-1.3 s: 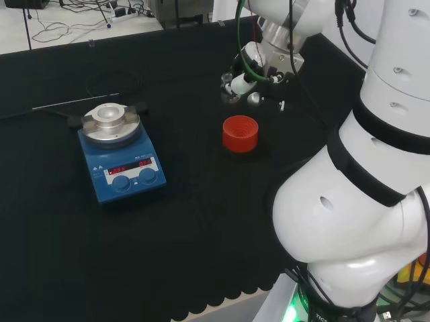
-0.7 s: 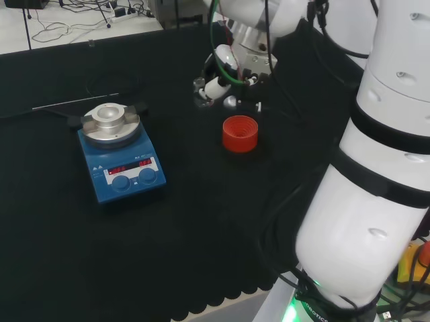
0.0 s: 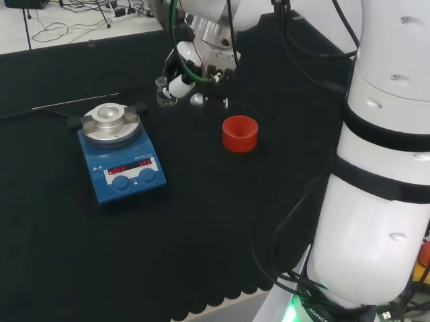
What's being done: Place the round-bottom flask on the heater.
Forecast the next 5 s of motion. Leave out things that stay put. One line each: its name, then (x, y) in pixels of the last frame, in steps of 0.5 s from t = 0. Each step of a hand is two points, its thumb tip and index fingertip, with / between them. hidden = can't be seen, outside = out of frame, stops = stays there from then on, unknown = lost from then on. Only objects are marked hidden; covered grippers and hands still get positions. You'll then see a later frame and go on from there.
clear round-bottom glass flask: (165, 93) (152, 89) (138, 84) (127, 83) (118, 88) (112, 93) (108, 99) (104, 104) (106, 105) stops
five-fingered robot hand: (163, 91)/(167, 82) (149, 86)/(153, 78) (135, 81)/(139, 73) (123, 80)/(127, 72) (114, 84)/(118, 77) (108, 89)/(112, 82) (104, 95)/(108, 87) (100, 100)/(105, 92) (102, 102)/(106, 93) (103, 103)/(107, 95) (110, 98)/(112, 89)

